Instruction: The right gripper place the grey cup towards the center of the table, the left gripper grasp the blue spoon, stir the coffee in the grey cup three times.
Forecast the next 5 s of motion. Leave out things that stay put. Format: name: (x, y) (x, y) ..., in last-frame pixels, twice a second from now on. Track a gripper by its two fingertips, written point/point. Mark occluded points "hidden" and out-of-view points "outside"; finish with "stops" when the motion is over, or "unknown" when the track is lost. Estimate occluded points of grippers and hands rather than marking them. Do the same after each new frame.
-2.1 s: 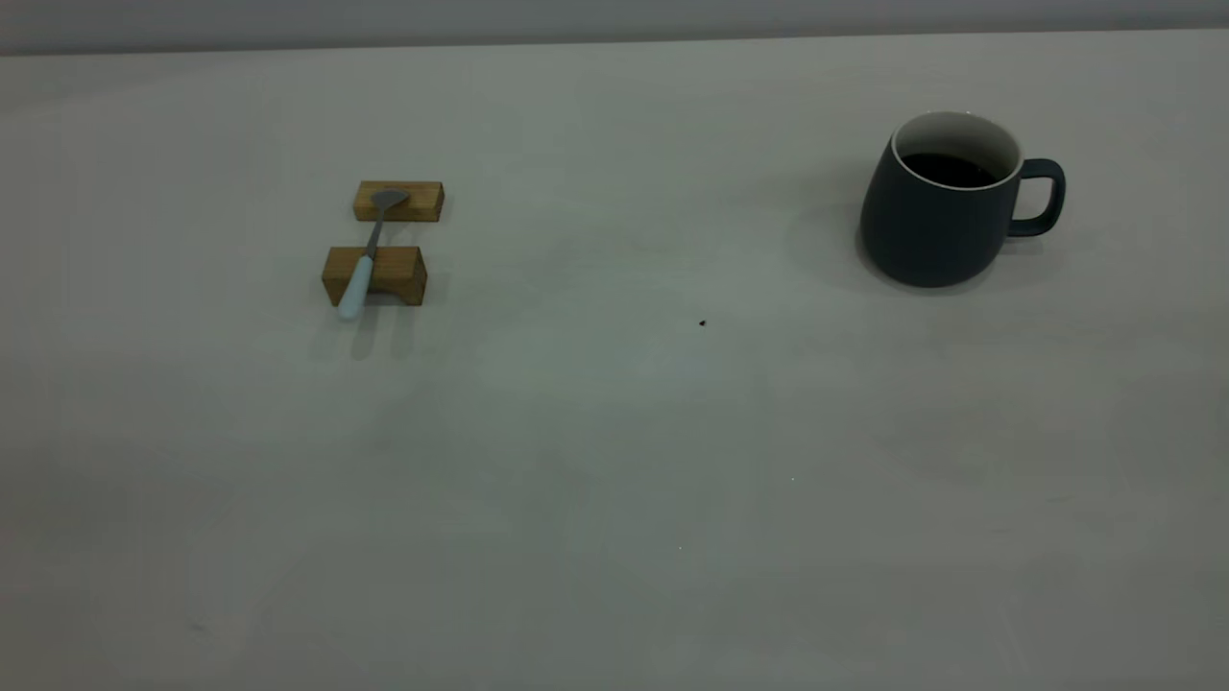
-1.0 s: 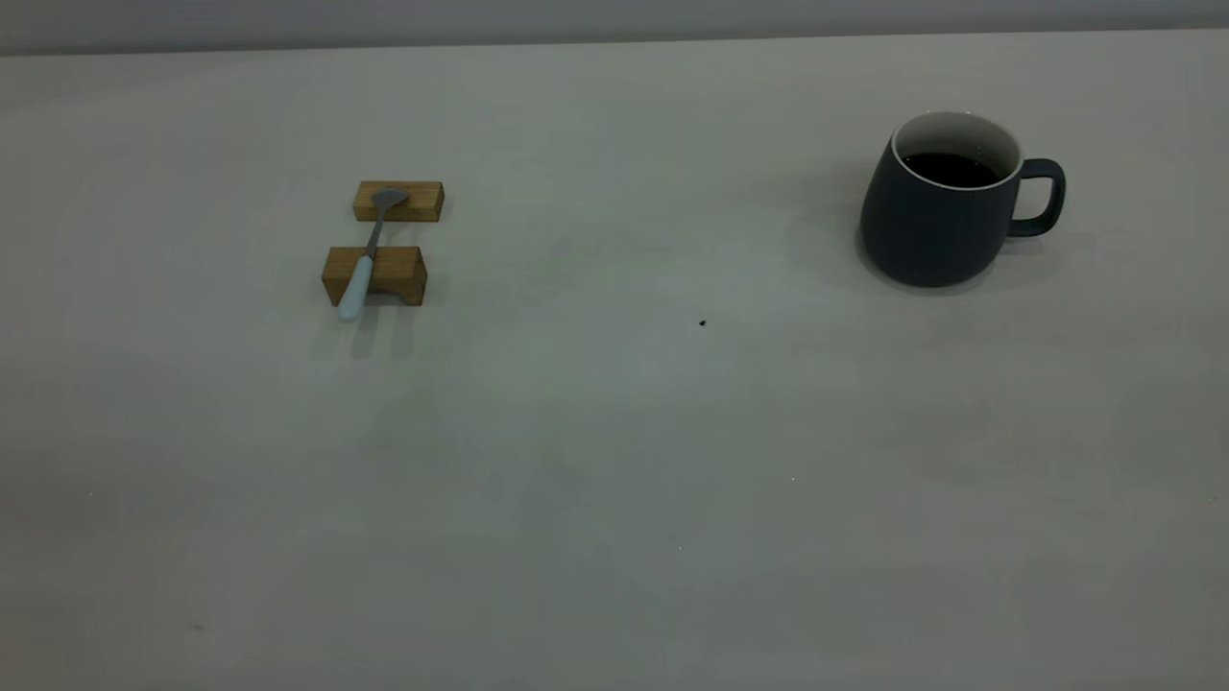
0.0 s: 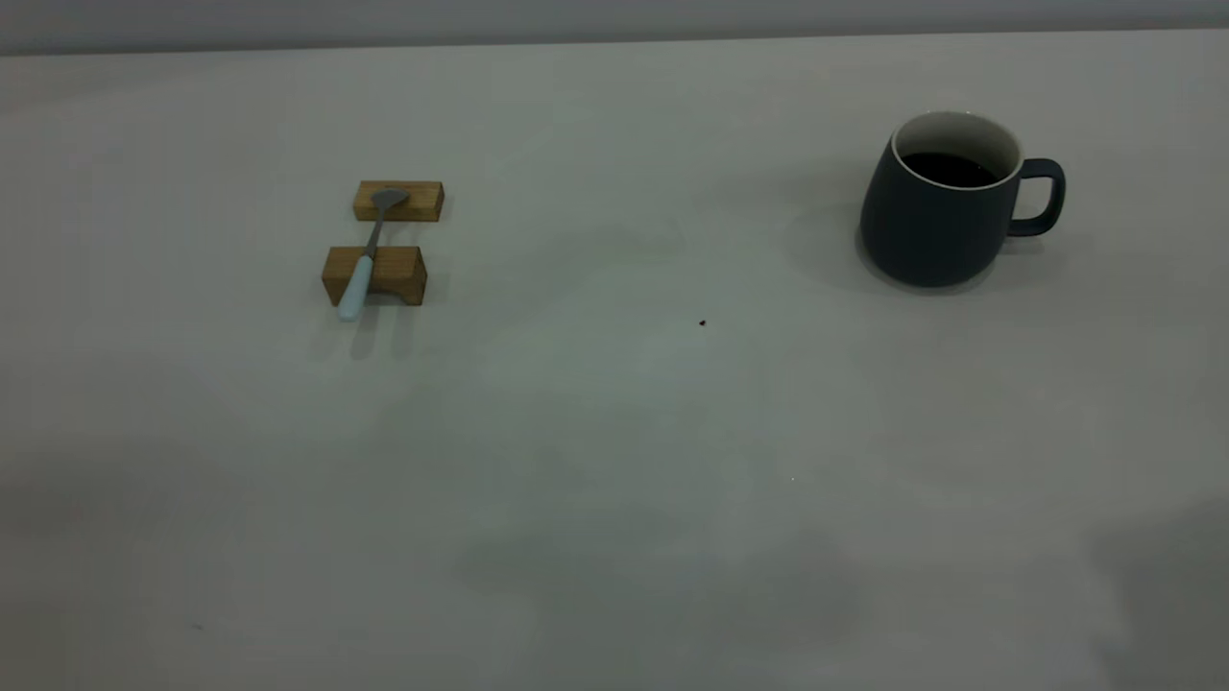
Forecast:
dark grey cup: (952, 200) (952, 200) (952, 200) (952, 200) (879, 196) (757, 205) (649, 219) stops
robot's right gripper: outside (1215, 96)/outside (1053, 203)/(1051, 134) (1051, 199)/(1048, 144) (963, 231)/(962, 178) (803, 248)/(799, 193) (720, 237)/(716, 180) (773, 154)/(787, 111) outside/(1171, 17) outside outside

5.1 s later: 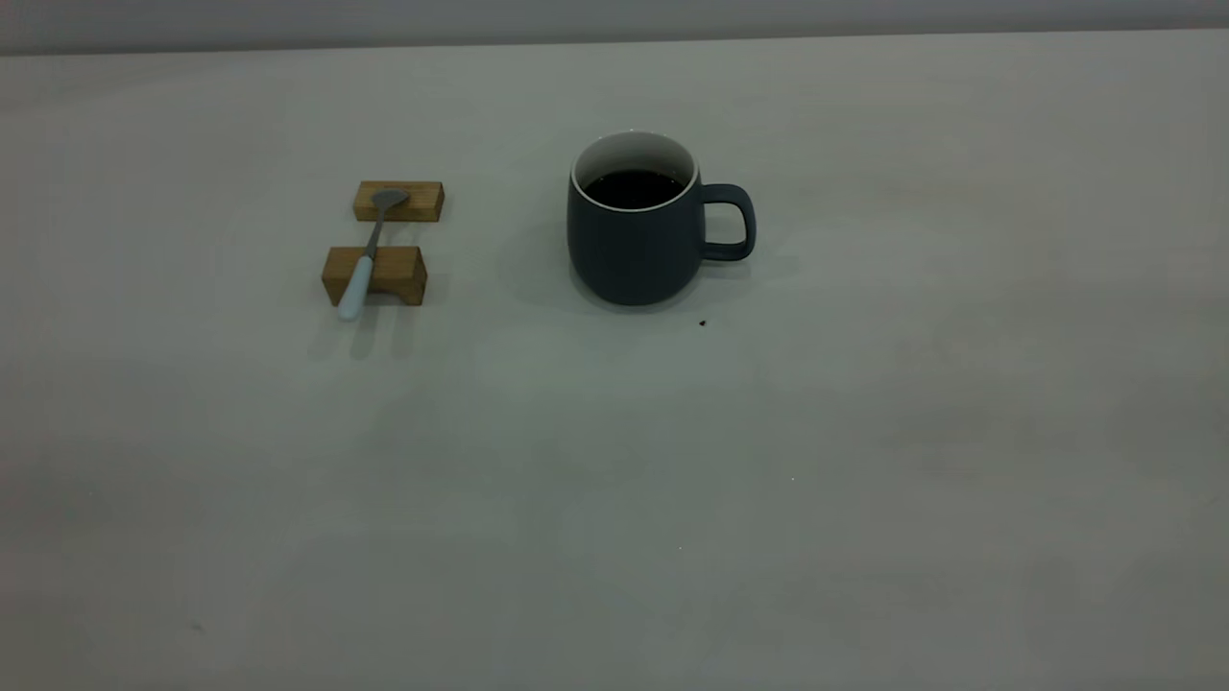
blue-handled spoon: (369, 257) (369, 257) (369, 257) (369, 257) (369, 257) (369, 257) (369, 257) (369, 257) (369, 257) (378, 179) (397, 58)
robot's left gripper: outside outside outside outside outside (157, 230)/(256, 220) (286, 288)/(370, 282) (321, 317)/(401, 312) (340, 313)/(401, 308) (356, 236)/(376, 234) (491, 66)/(511, 52)

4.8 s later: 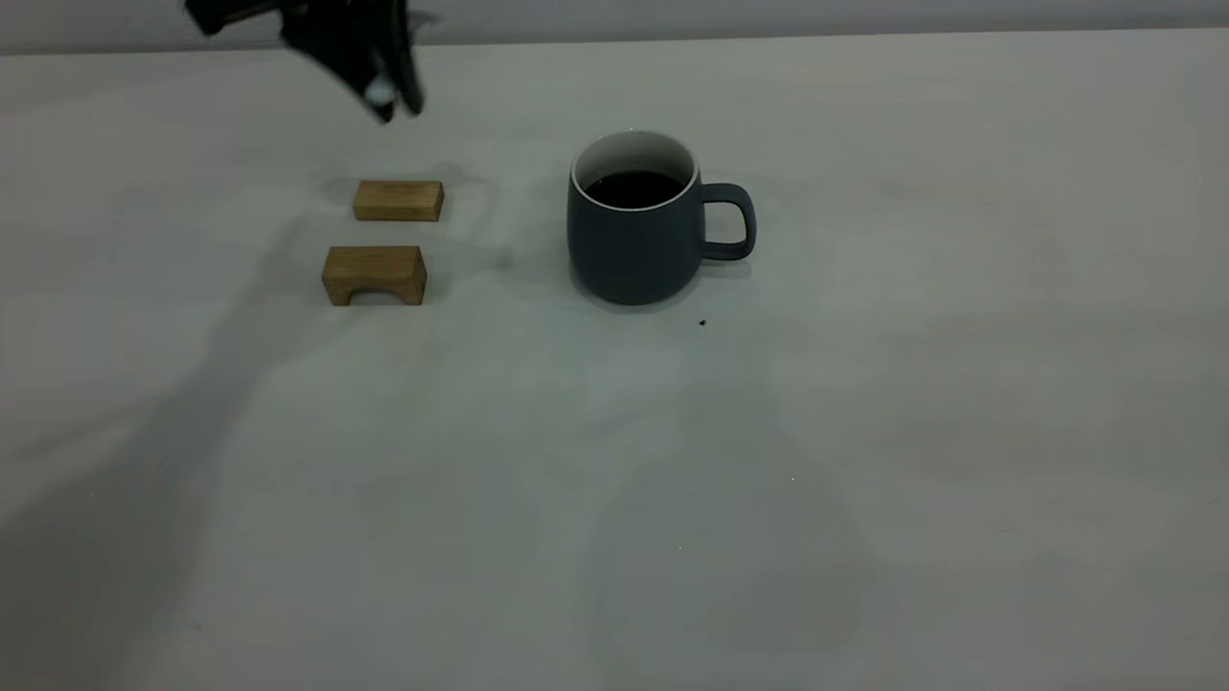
blue-handled spoon: (397, 58) hidden (616, 15) (615, 45) (614, 80) (613, 116) (663, 138) (680, 158) (691, 140) (650, 152) (615, 163)
robot's left gripper: (394, 115)/(416, 109) outside outside outside (728, 37)/(725, 26) (674, 81)/(672, 73) (717, 81)/(713, 71) (695, 122)/(694, 113) (732, 84)/(728, 73) (713, 128)/(712, 119) (659, 118)/(658, 110)

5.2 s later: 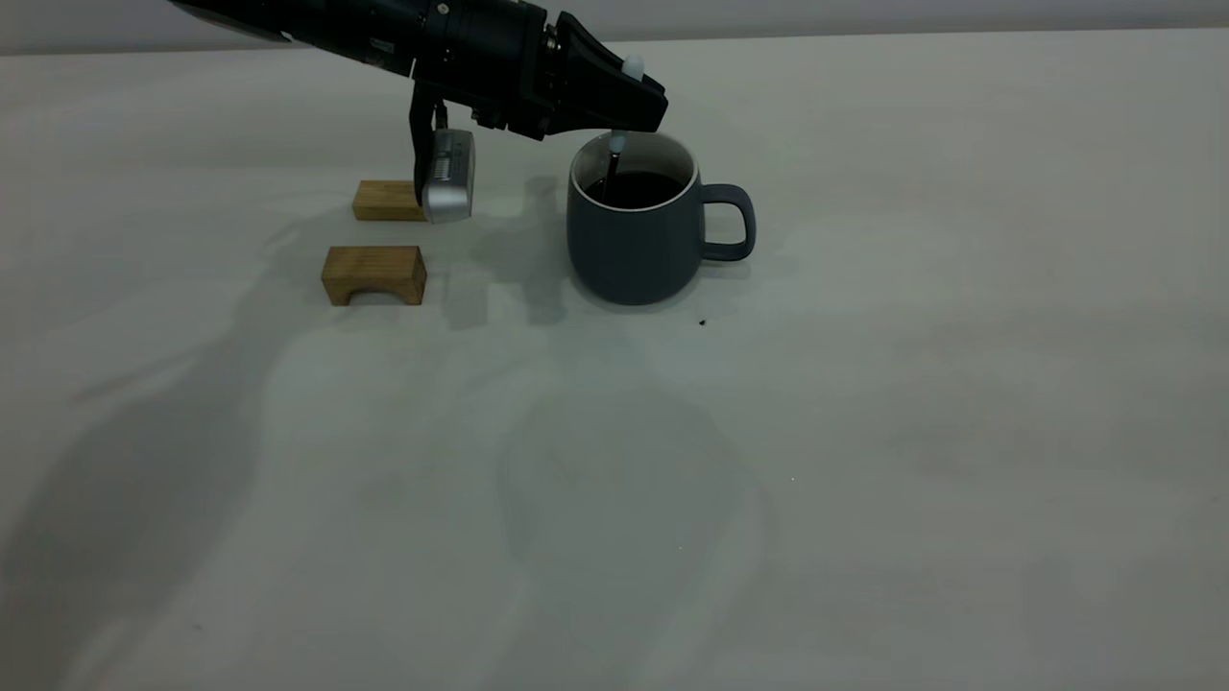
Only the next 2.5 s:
blue-handled spoon: (614, 159) (639, 163) (664, 166) (674, 167) stops
robot's left gripper: (658, 116)/(657, 109) (663, 129)/(658, 102) (606, 35)/outside outside outside outside

